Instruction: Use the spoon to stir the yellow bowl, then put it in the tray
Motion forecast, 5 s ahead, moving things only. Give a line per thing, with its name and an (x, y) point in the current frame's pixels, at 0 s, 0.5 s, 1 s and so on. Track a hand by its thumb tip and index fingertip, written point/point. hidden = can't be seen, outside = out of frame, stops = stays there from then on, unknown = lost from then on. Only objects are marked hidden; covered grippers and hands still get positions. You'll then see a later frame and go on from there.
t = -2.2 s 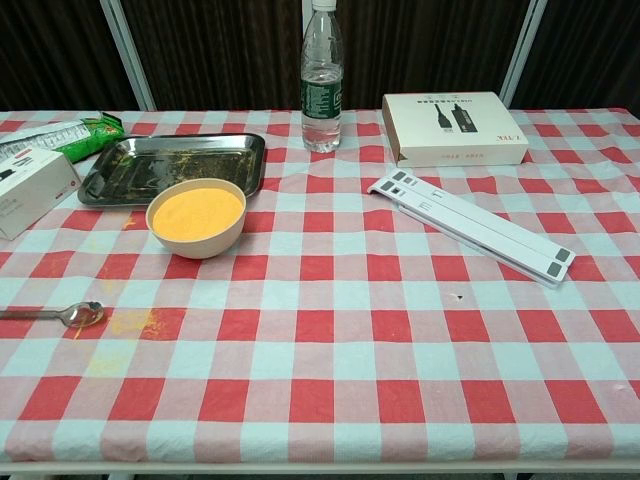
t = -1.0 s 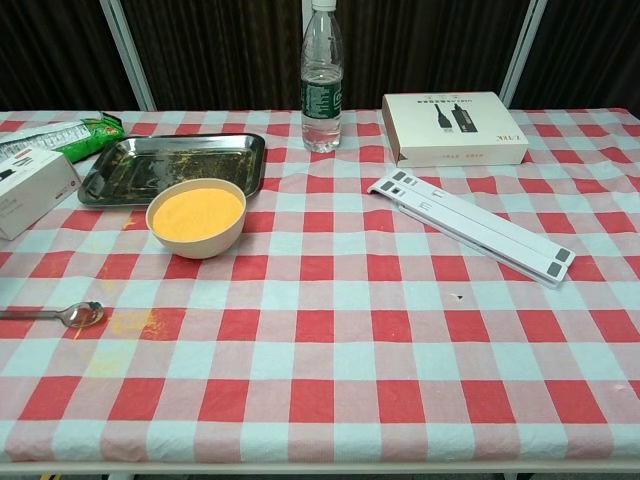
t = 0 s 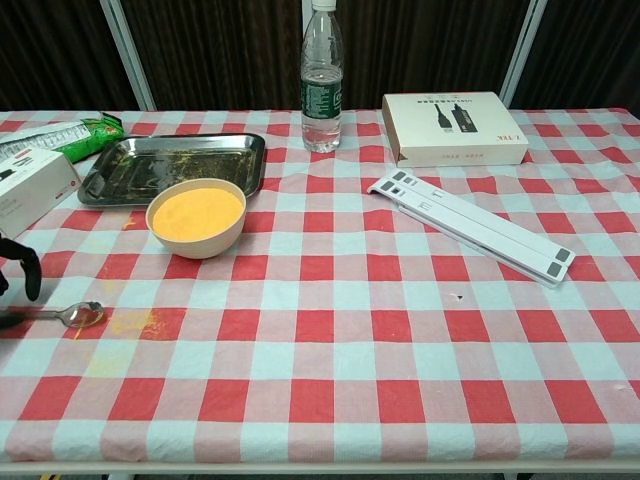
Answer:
metal spoon: (50, 315) (50, 315) (46, 297) (75, 234) (137, 189) (160, 203) (167, 210) stops
left robot hand: (21, 319)/(32, 297) (22, 320)/(30, 304) (20, 300)/(28, 288) (48, 233)/(58, 223) (110, 185)/(118, 175) (134, 199)/(144, 187) (142, 206)/(155, 189) (144, 208)/(155, 193) (143, 210)/(152, 198) (140, 209)/(149, 199) (141, 205)/(149, 196)

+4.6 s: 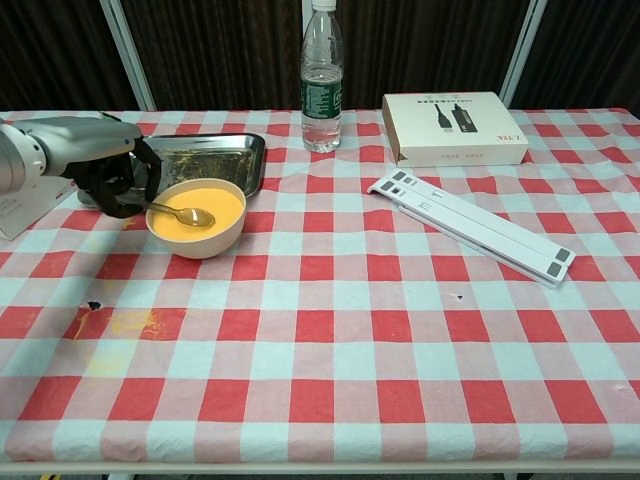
metal spoon: (168, 210) (167, 208) (147, 172) (168, 159) (170, 189) (160, 183) (157, 181) (164, 189) (162, 200) (152, 197) (152, 186)
left robot hand: (140, 209)/(149, 199) (141, 204)/(149, 195) (117, 158)/(127, 148) (141, 142)/(153, 132) (146, 177)/(157, 167) (133, 170)/(143, 160) (129, 167)/(139, 158) (141, 179)/(152, 170) (137, 191)/(146, 182) (125, 189)/(134, 179) (123, 179)/(132, 168)

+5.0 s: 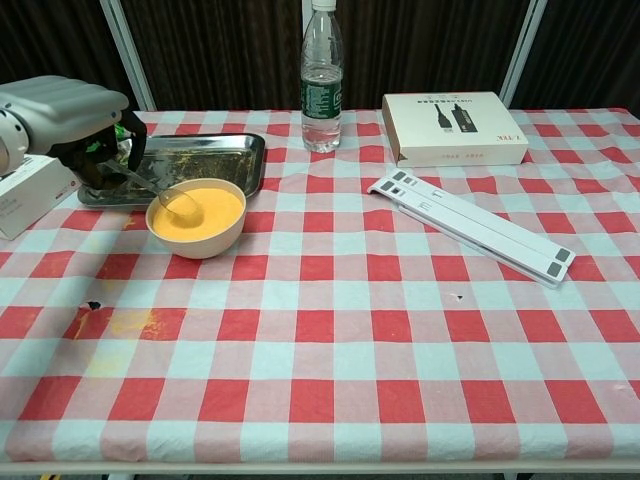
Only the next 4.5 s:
metal spoon: (152, 186) (152, 162) (155, 159) (145, 162) (142, 162) (165, 149) (173, 141) (175, 165) (176, 168) (176, 171)
left robot hand: (123, 179)/(132, 168) (122, 138)/(133, 128) (129, 146)/(141, 136) (122, 152)/(135, 142) (119, 152)/(132, 141) (137, 130)/(149, 119) (146, 139)/(153, 129) (146, 150)/(157, 141) outside outside

